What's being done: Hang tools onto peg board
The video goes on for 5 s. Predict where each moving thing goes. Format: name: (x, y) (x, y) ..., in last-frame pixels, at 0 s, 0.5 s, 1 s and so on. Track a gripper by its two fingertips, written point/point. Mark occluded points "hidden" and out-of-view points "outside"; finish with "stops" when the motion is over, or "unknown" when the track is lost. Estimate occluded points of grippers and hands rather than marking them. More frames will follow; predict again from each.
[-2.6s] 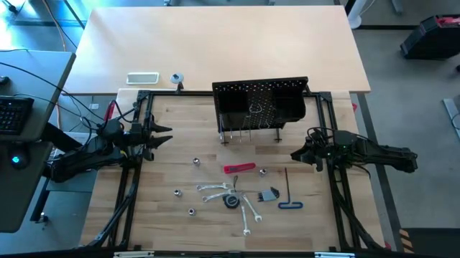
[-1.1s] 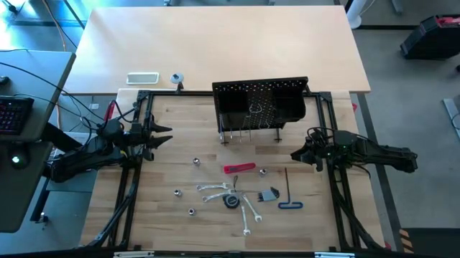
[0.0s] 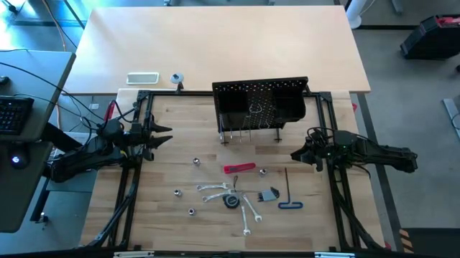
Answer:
robot's left gripper: (173, 130)/(173, 137) (172, 129)/(172, 136) (169, 121)/(169, 126) (135, 104)/(135, 111) (171, 109)/(172, 115) (173, 132)/(175, 137) (185, 150)/(186, 154) (187, 153)/(189, 164) (193, 156)/(196, 168) (200, 156)/(203, 165) (203, 159)/(204, 164)

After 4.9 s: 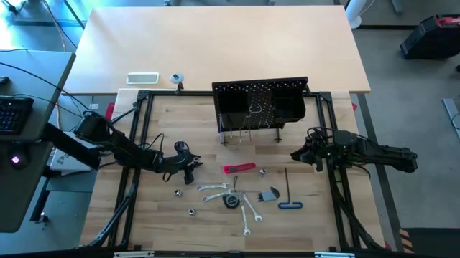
silver socket: (196, 161) (202, 163) (216, 165) (225, 166) (234, 167) (237, 169) (240, 173) (244, 176) (246, 176) (248, 176) (255, 173)
robot's left gripper: (202, 159)/(203, 163) (209, 162)/(210, 166) (225, 163)/(225, 169) (237, 165)/(236, 171) (241, 165)/(240, 171) (245, 166)/(244, 173) (251, 173)/(249, 179) (254, 175)/(253, 181) (255, 174)/(254, 181) (255, 174)/(254, 183) (253, 171)/(250, 183)
robot's right gripper: (291, 158)/(290, 155) (290, 154)/(290, 151) (290, 146)/(290, 144) (284, 159)/(283, 155) (273, 172)/(271, 166) (258, 181)/(257, 168) (246, 180)/(248, 166) (244, 181)/(247, 167) (243, 178)/(244, 169) (243, 178)/(244, 171) (253, 177)/(254, 170)

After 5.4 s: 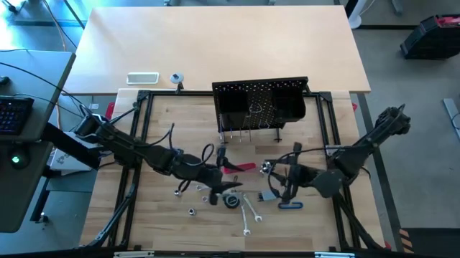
silver socket: (266, 167) (280, 126) (286, 99) hidden hidden hidden hidden hidden (295, 109) stops
robot's left gripper: (244, 171)/(242, 183) (237, 174)/(235, 185) (236, 175)/(233, 186) (235, 175)/(232, 186) (235, 174)/(232, 186) (235, 174)/(232, 186) (235, 174)/(233, 185) (229, 173)/(227, 184) (205, 180)/(203, 190) (187, 180)/(188, 190) (175, 189)/(177, 198)
robot's right gripper: (264, 167)/(266, 160) (284, 127)/(287, 120) (287, 107)/(290, 101) (284, 106)/(287, 101) (284, 107)/(287, 101) (284, 109)/(286, 103) (283, 110)/(287, 101) (285, 105)/(288, 95) (291, 129)/(291, 117) (288, 163)/(289, 151) (279, 188)/(279, 177)

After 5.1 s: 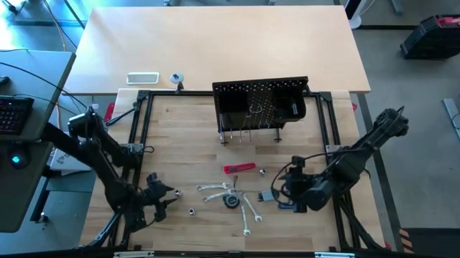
silver socket: (178, 193) (178, 192) (178, 192) (183, 179) (205, 174) (223, 178) (233, 180) (238, 181) (240, 181) (257, 178) (282, 133)
robot's left gripper: (174, 190)/(177, 199) (178, 186)/(182, 195) (181, 189)/(183, 194) (184, 176)/(187, 181) (208, 172)/(209, 179) (229, 175)/(228, 181) (241, 179)/(240, 185) (242, 180)/(241, 186) (242, 175)/(240, 186) (235, 165)/(233, 181) (230, 166)/(228, 180)
robot's right gripper: (278, 190)/(278, 179) (274, 193)/(274, 182) (273, 192)/(274, 182) (270, 190)/(271, 180) (254, 195)/(254, 184) (240, 184)/(241, 173) (235, 187)/(235, 176) (236, 185)/(236, 178) (237, 186)/(237, 179) (255, 179)/(256, 171) (281, 136)/(283, 128)

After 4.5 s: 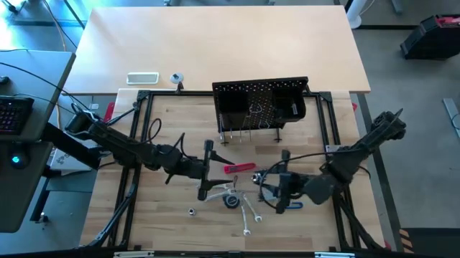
silver socket: (257, 178) (282, 133) (287, 105) hidden hidden hidden hidden (287, 106) stops
robot's left gripper: (235, 165)/(233, 181) (230, 166)/(228, 180) (226, 171)/(224, 184) (226, 184)/(223, 196) (226, 185)/(223, 197) (224, 191)/(220, 202) (209, 196)/(205, 208) (197, 202)/(194, 215) (195, 203)/(193, 215) (197, 205)/(196, 213) (200, 208)/(199, 213)
robot's right gripper: (255, 179)/(256, 171) (281, 136)/(283, 128) (287, 112)/(290, 106) (283, 109)/(286, 103) (285, 108)/(288, 101) (283, 113)/(286, 106) (286, 118)/(289, 108) (291, 134)/(292, 122) (297, 145)/(298, 133) (301, 152)/(302, 140) (300, 171)/(301, 159)

